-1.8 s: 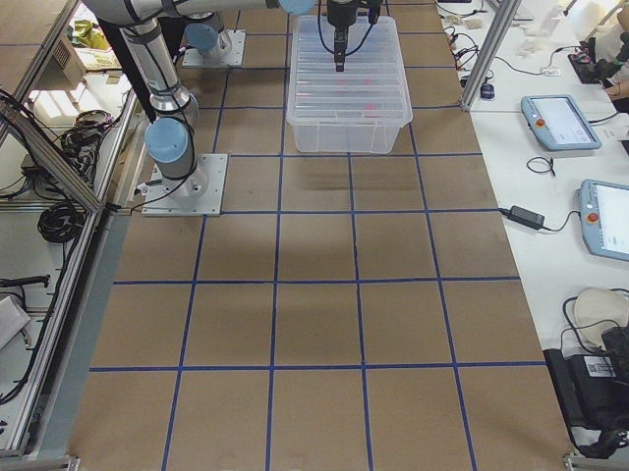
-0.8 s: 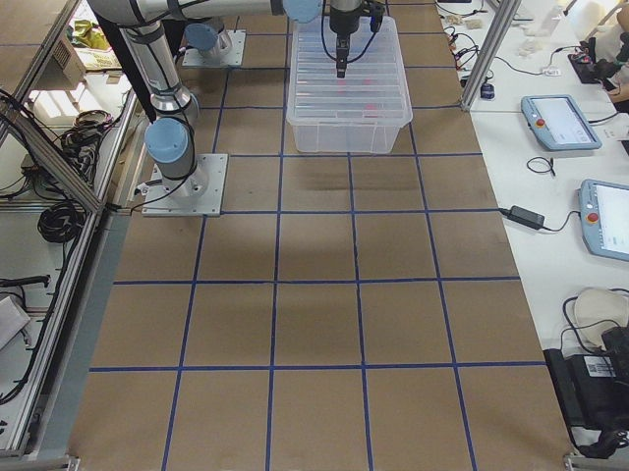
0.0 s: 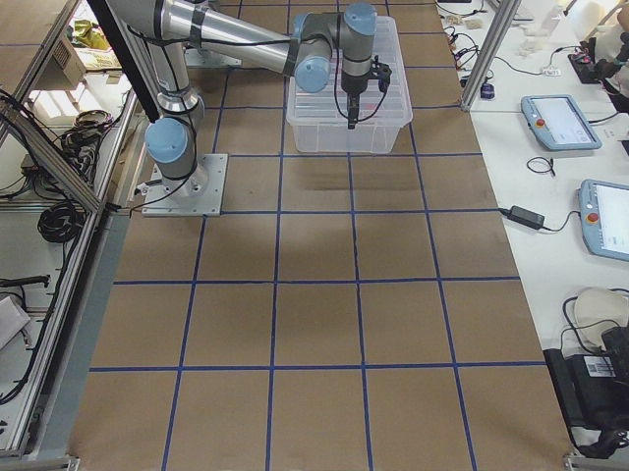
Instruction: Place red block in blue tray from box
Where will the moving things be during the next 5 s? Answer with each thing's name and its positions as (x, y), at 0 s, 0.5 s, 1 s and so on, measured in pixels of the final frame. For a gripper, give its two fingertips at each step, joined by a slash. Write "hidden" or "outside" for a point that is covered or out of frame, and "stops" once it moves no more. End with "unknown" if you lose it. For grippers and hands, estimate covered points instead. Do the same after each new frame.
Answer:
clear plastic box lid: (348, 67) (348, 67) (349, 72) (349, 77) (350, 84) (349, 95) (348, 103) (348, 109) (347, 113) (347, 116) (347, 118)
robot's left gripper: outside outside outside outside outside outside outside outside (337, 3)/(339, 16) (333, 22)/(334, 34) (330, 36)/(330, 48)
robot's right gripper: (351, 107)/(351, 127) (350, 113)/(351, 133) (351, 123)/(352, 142) (352, 131)/(353, 151) (353, 144)/(355, 165) (352, 156)/(355, 179) (352, 167)/(354, 190) (350, 176)/(353, 199) (348, 184)/(351, 208) (347, 185)/(351, 209) (352, 179)/(356, 204)

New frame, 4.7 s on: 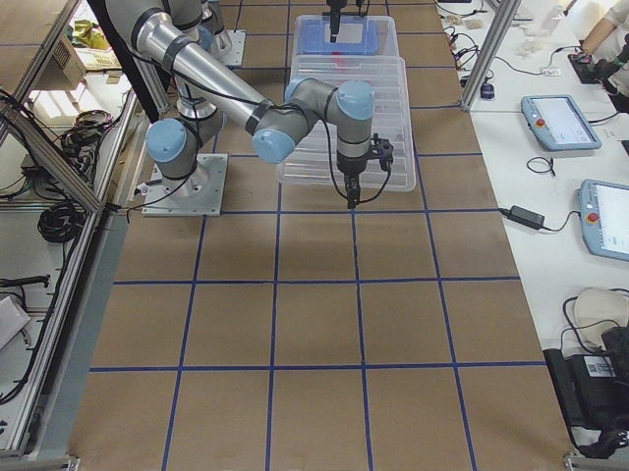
red block: (339, 60) hidden hidden hidden hidden hidden hidden hidden (365, 22) hidden hidden
robot's left gripper: (331, 29)/(332, 41) (328, 41)/(329, 53) (330, 48)/(330, 60) (331, 54)/(331, 65) (331, 59)/(331, 70) (331, 63)/(331, 72) (332, 66)/(333, 69) (344, 50)/(345, 53) (351, 21)/(353, 24) outside outside
robot's right gripper: (348, 183)/(352, 208) (352, 169)/(356, 194) (344, 133)/(347, 158) (347, 87)/(346, 109) (346, 57)/(342, 76) stops

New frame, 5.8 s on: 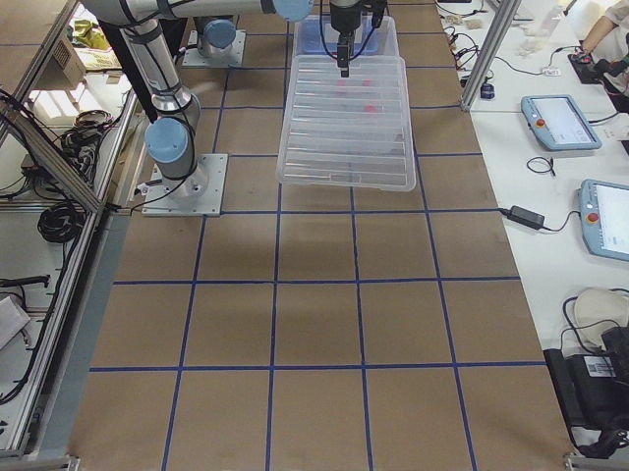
robot's left gripper: (332, 17)/(332, 19) (332, 25)/(332, 27) (333, 19)/(334, 27) outside outside outside outside outside stops
robot's right gripper: (350, 57)/(345, 76) (350, 57)/(345, 76) (350, 57)/(345, 76) (349, 57)/(345, 77) (349, 57)/(345, 77) (349, 57)/(345, 77) (349, 57)/(345, 77) (349, 57)/(345, 77) (352, 69)/(350, 89) (349, 127)/(351, 152) (343, 191)/(347, 219)

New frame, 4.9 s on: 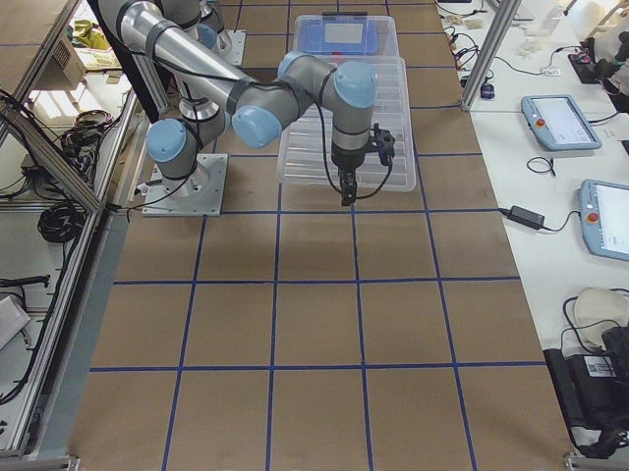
clear plastic box lid: (347, 118) (347, 116) (348, 115) (348, 114) (348, 107) (349, 99) (349, 91) (349, 82) (348, 72) (348, 66) (348, 66)
robot's right gripper: (343, 180)/(346, 207) (343, 200)/(347, 228) (343, 195)/(343, 223) (345, 186)/(345, 213) (347, 179)/(348, 205) (348, 171)/(351, 197) (351, 158)/(353, 182) (353, 140)/(354, 163) (352, 126)/(352, 148) (354, 121)/(354, 142) (359, 109)/(359, 130)

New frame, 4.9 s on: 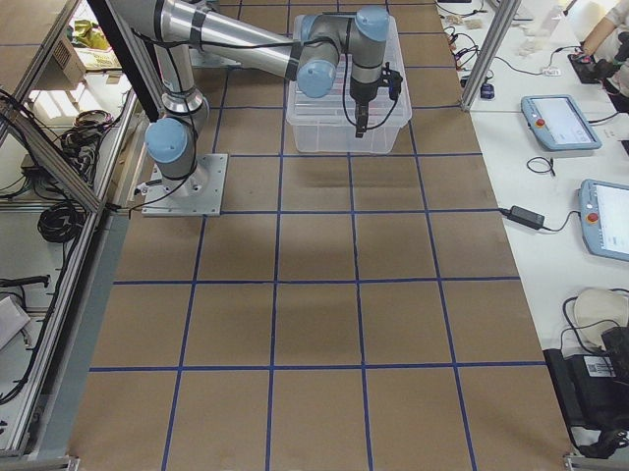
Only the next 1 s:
robot's right gripper: (358, 116)/(359, 137) (348, 83)/(347, 104) (338, 63)/(334, 84)

